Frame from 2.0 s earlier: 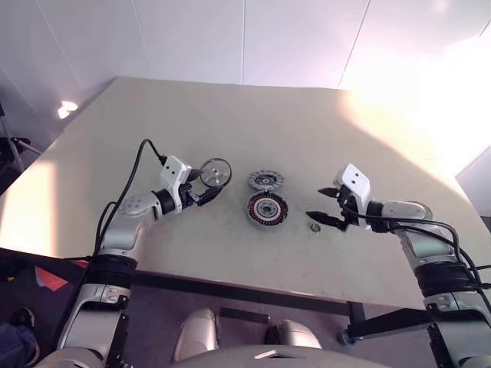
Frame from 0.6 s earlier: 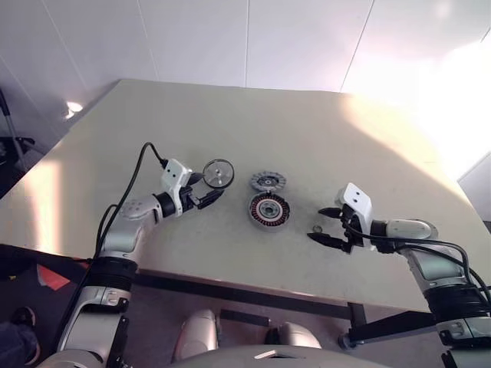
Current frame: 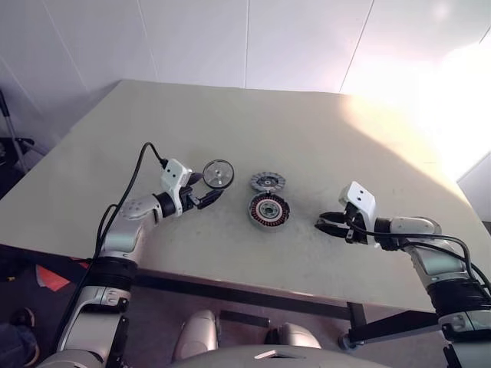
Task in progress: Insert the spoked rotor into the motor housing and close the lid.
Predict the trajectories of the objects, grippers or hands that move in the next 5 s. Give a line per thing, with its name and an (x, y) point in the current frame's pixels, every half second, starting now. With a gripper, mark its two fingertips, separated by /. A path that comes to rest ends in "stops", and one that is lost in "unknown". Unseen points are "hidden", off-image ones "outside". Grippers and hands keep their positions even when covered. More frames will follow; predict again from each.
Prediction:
small metal ring: (319, 223) (310, 208) (275, 199) (267, 204) (264, 207) stops
left gripper: (205, 174)/(224, 190) (206, 174)/(225, 190) (207, 172)/(226, 187) (206, 176)/(225, 191) (204, 178)/(224, 192) (204, 179)/(223, 193) (199, 176)/(219, 186) (203, 168)/(221, 172) (223, 163)/(235, 167) (221, 166)/(228, 168) (222, 161)/(226, 159)
right gripper: (319, 216)/(315, 225) (309, 203)/(305, 210) (277, 193)/(272, 201) (268, 198)/(263, 206) (265, 201)/(260, 208) (264, 193)/(259, 202) (269, 175)/(266, 179) (276, 164)/(273, 168) (278, 161)/(275, 165) (281, 159)/(279, 162) (287, 154)/(285, 158)

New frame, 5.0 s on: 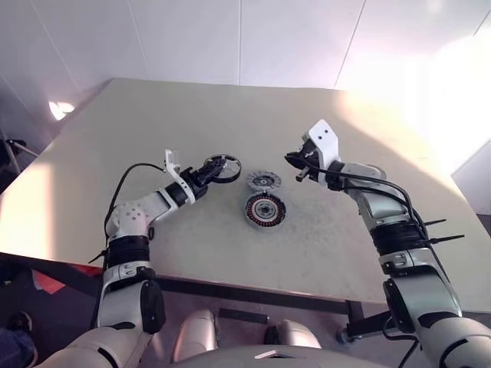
spoked metal rotor: (222, 169) (264, 186) (277, 199) (282, 205) (281, 212) stops
left gripper: (222, 161)/(226, 159) (264, 180)/(269, 178) (278, 192)/(282, 189) (276, 188)/(278, 181) (254, 171)/(257, 166) (238, 165)/(242, 162) (232, 169)/(236, 166) (230, 169)/(234, 166) stops
right gripper: (287, 154)/(285, 158) (328, 140)/(327, 144) (330, 141)/(328, 145) (330, 142)/(328, 146) (321, 154)/(318, 158) (314, 170)/(311, 177) (304, 187)/(298, 201) (292, 186)/(288, 204) (284, 190)/(281, 206) (281, 194)/(280, 202) (278, 193)/(277, 199)

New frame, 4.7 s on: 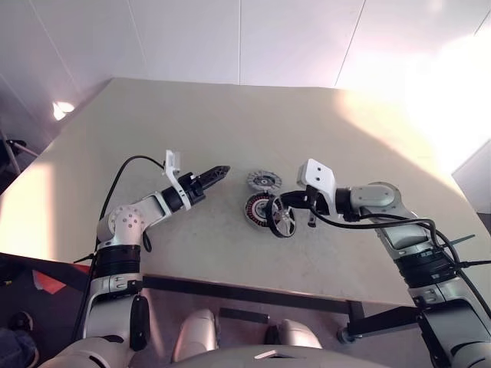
spoked metal rotor: (281, 217) (278, 214) (276, 210) (273, 207) (272, 207) (271, 207) (267, 203) (263, 201) (264, 205) (262, 209) (260, 211)
left gripper: (227, 169)/(230, 166) (227, 172)/(230, 168) (227, 174)/(230, 170) (226, 176)/(229, 172) (225, 176)/(228, 172) (224, 176)/(227, 172) (223, 176)/(226, 173) (222, 177)/(225, 173) stops
right gripper: (280, 195)/(278, 201) (276, 192)/(276, 197) (273, 188)/(273, 194) (269, 185)/(270, 191) (265, 179)/(266, 191) (263, 172)/(263, 192) (261, 176)/(263, 188) (259, 180)/(261, 184) (258, 183)/(260, 187) (259, 183)/(259, 193) (264, 179)/(261, 197)

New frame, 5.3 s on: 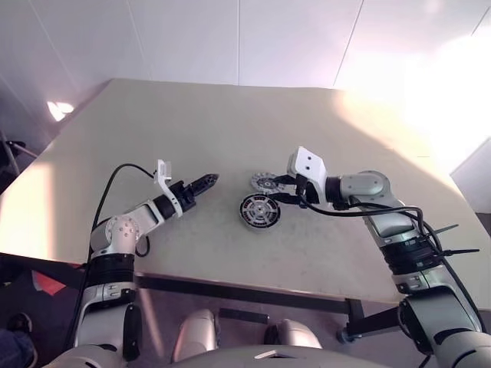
spoked metal rotor: (260, 211) (260, 211) (260, 211) (260, 211) (260, 211) (261, 208) (262, 203) (255, 195) (249, 192) (245, 197) (247, 197)
motor housing with copper coils: (260, 213) (260, 213) (260, 213) (260, 213) (260, 213) (261, 210) (262, 205) (255, 199) (248, 195) (245, 199) (247, 200)
round gray lid: (267, 182) (267, 182) (267, 183) (268, 183) (268, 183) (275, 182) (285, 180) hidden hidden (283, 200) (286, 200)
left gripper: (216, 179)/(219, 175) (214, 179)/(217, 175) (213, 178)/(216, 175) (213, 178)/(216, 174) (213, 178)/(216, 174) (212, 179)/(215, 176) (212, 182)/(214, 179) (212, 181)/(214, 178) (211, 182)/(213, 179) (213, 183)/(215, 179) (220, 193)/(222, 190)
right gripper: (272, 179)/(267, 196) (258, 195)/(254, 211) (260, 199)/(257, 214) (267, 201)/(264, 212) (274, 204)/(271, 211) (276, 204)/(273, 213) (281, 204)/(278, 213) (260, 203)/(257, 212) (252, 195)/(249, 209) (256, 169)/(250, 188) (303, 194)/(299, 199)

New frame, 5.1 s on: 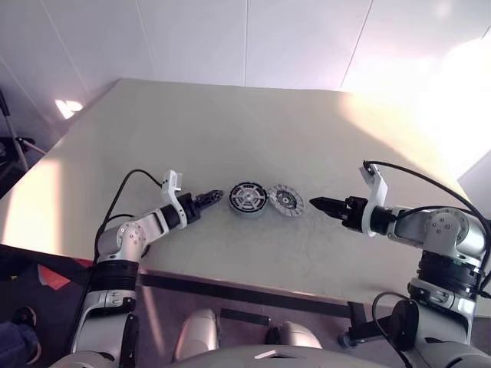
round gray lid: (286, 200) (284, 197) (276, 194) (263, 190) (249, 187) (249, 187) (249, 187) (249, 188) (248, 190) (247, 192) (249, 197)
right gripper: (312, 199)/(309, 201) (297, 199)/(294, 202) (284, 187)/(279, 191) (276, 177)/(266, 181) (268, 166)/(254, 172) (254, 159)/(232, 175) (254, 167)/(234, 183) (255, 170)/(236, 187) (252, 175)/(236, 191) (249, 177)/(236, 193) (250, 182)/(239, 200)

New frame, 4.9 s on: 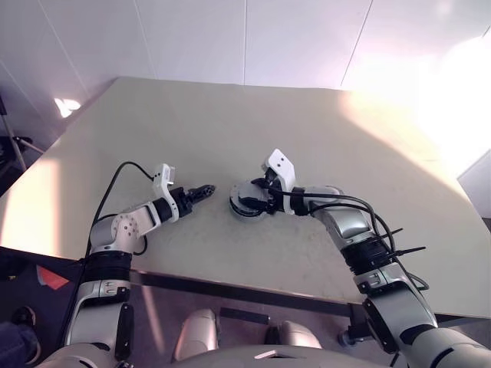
motor housing with copper coils: (249, 203) (249, 205) (250, 205) (251, 205) (253, 205) (256, 207) stops
round gray lid: (249, 197) (249, 199) (250, 202) (251, 201) (253, 202) (256, 203) (258, 204) stops
left gripper: (213, 189)/(216, 186) (213, 189)/(216, 186) (213, 189)/(216, 186) (214, 189)/(217, 186) (215, 190)/(218, 186) (219, 190)/(222, 186) (223, 190)/(226, 186) stops
right gripper: (250, 182)/(239, 199) (249, 183)/(238, 202) (249, 186)/(239, 206) (250, 185)/(240, 205) (252, 186)/(243, 206) (255, 187)/(246, 208) (257, 188)/(248, 209) (258, 189)/(249, 209) (260, 190)/(252, 210) (258, 193)/(249, 212) (257, 192)/(248, 213)

